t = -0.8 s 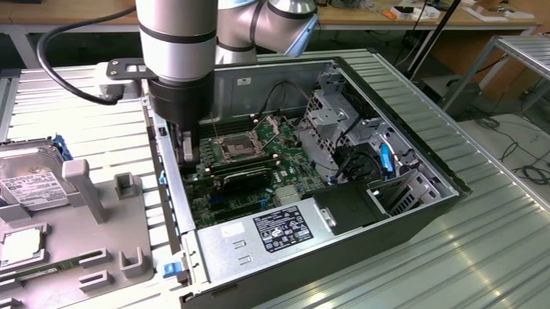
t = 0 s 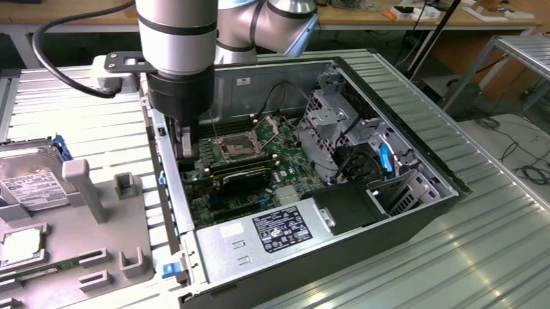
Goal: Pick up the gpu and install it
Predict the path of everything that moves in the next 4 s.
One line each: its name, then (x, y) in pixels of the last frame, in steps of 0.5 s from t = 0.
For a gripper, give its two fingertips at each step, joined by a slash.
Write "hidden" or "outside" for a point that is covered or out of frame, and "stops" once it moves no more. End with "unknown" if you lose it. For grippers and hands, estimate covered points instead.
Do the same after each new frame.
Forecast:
gripper: (185, 167)/(185, 167) (184, 167)/(184, 167) (184, 168)/(184, 169) (184, 169)/(184, 170) (190, 170)/(190, 170) (206, 166)/(206, 166) (228, 161)/(228, 161) (242, 154)/(242, 154) (242, 154)/(242, 154)

